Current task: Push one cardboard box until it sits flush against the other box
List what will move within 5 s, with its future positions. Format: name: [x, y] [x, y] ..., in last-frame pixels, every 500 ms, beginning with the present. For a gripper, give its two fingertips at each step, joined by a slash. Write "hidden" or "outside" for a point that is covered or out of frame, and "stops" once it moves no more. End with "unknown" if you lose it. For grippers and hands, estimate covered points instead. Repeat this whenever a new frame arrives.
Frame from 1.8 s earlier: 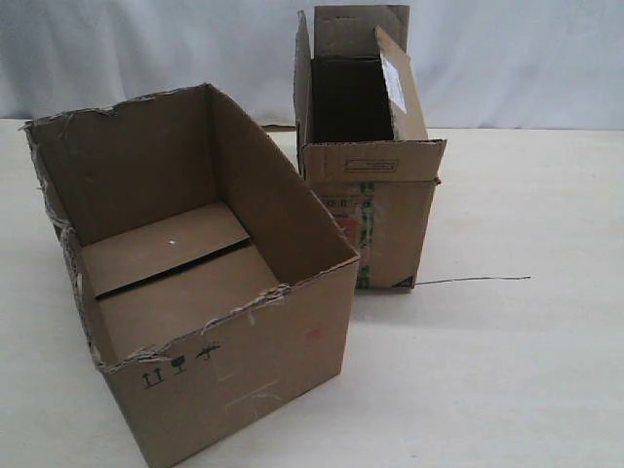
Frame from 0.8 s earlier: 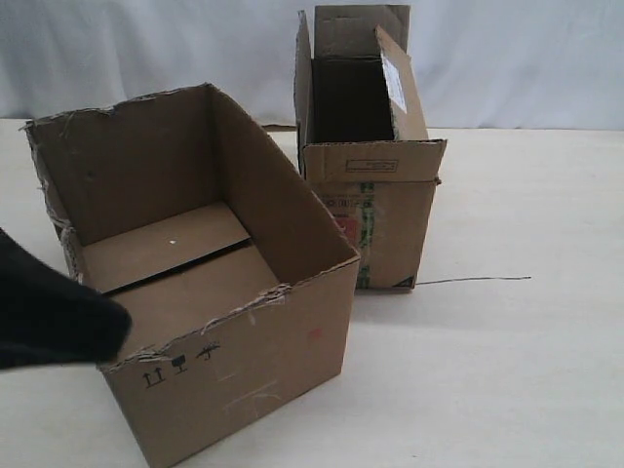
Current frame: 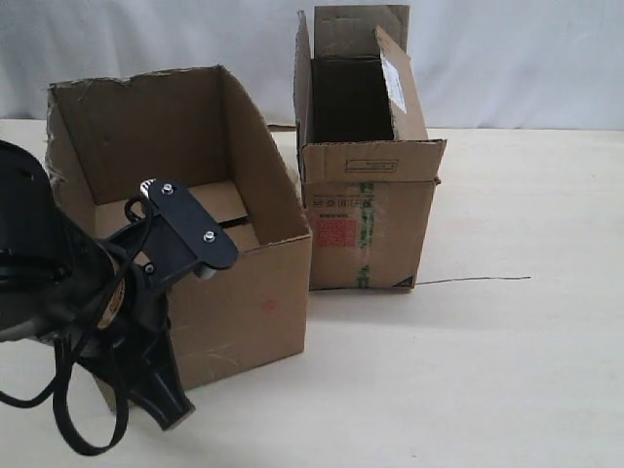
large torn-edged cardboard box: [181, 230] [176, 196] [171, 181] [180, 180] [189, 178] [198, 176] [208, 171] stops
narrow cardboard box with flaps: [365, 160] [365, 160] [365, 160] [367, 160] [369, 160] [372, 160] [376, 161] stops
robot's left gripper: [155, 344]/[155, 344] [168, 274]/[168, 274] [169, 273]/[169, 273] outside [87, 252]/[87, 252] [126, 197]/[126, 197] [146, 180]/[146, 180] [117, 147]/[117, 147] outside [27, 121]/[27, 121] outside

